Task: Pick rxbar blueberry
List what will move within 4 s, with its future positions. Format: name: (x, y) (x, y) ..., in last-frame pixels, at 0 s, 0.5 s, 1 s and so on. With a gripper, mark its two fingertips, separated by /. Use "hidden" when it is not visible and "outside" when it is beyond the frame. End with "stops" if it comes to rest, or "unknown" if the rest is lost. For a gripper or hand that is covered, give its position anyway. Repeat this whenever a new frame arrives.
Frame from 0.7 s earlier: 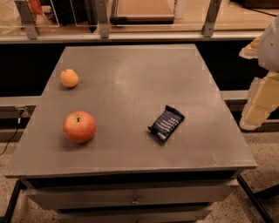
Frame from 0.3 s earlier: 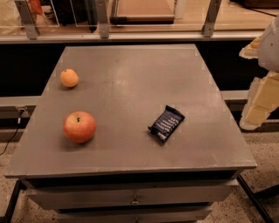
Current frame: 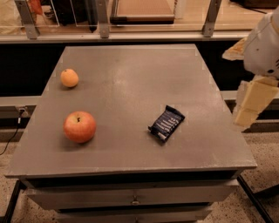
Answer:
dark blue rxbar snack bar: (167, 124) (167, 124) (167, 124) (167, 124) (167, 124) (167, 124) (167, 124) (165, 118) (164, 112)
robot gripper: (223, 57)/(238, 129) (180, 69)/(211, 135) (157, 79)/(195, 139) (145, 89)/(185, 142) (144, 98)/(180, 142) (149, 107)/(177, 141) (153, 116)/(175, 139) (154, 110)/(171, 130) (154, 105)/(167, 122)

